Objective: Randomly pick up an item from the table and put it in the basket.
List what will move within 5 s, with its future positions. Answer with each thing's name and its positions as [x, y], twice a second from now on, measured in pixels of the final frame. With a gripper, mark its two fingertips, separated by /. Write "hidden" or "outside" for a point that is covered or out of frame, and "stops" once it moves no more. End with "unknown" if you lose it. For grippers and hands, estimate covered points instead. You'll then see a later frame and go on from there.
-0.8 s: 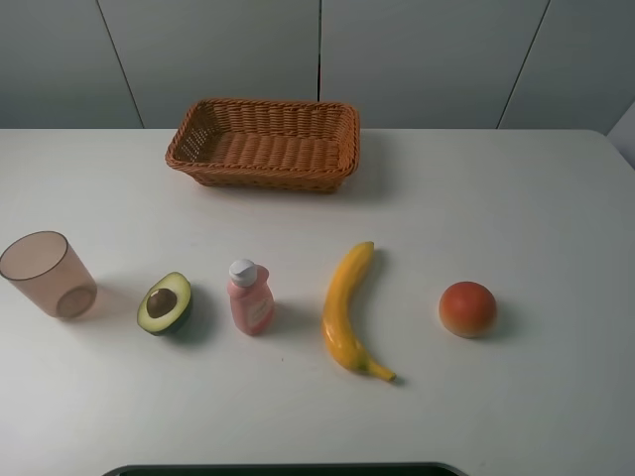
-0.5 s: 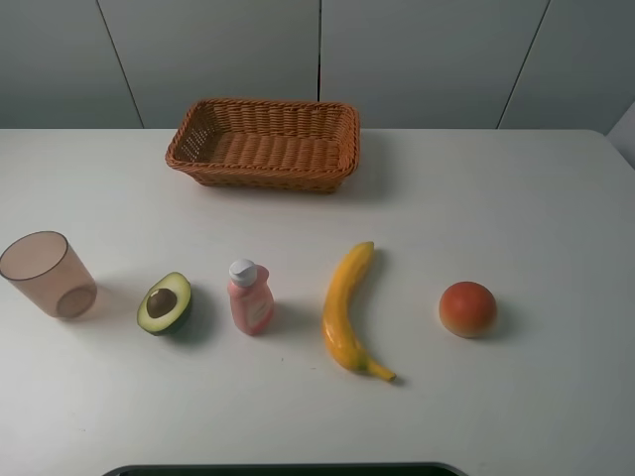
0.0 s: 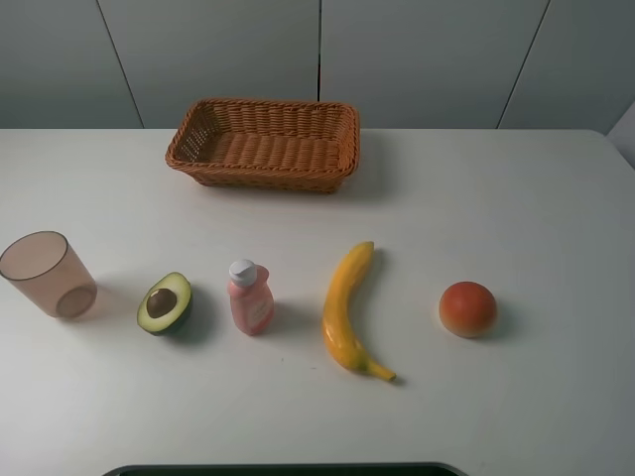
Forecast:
yellow banana: [345, 312] [345, 312] [345, 312] [345, 312] [345, 312] [345, 312] [345, 312] [346, 310] [347, 307] [351, 269] [350, 123]
black robot gripper: outside outside outside [400, 128]/[487, 114] [320, 244]/[402, 228] [296, 294]/[377, 281] [295, 317]/[371, 307] [309, 323]/[360, 314] [320, 324]/[351, 316] [322, 285]/[355, 276] [326, 190]/[363, 179]

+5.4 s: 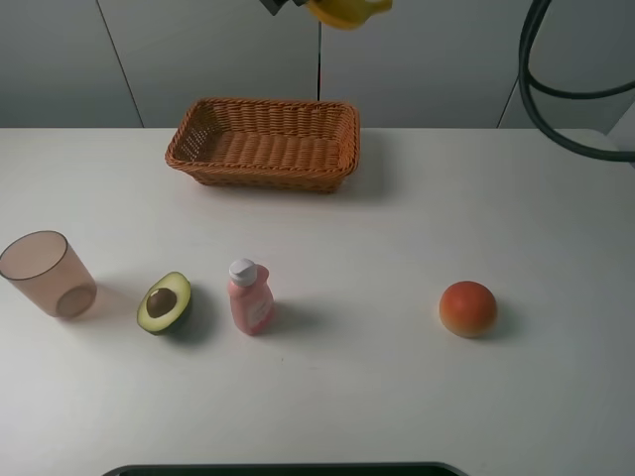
yellow banana: [330, 2] [286, 57] [264, 131] [265, 141] [264, 146] [264, 150] stops
black robot gripper: outside [272, 71]/[286, 55] [251, 148]/[266, 132] [244, 155]/[278, 129] outside outside outside outside outside outside outside

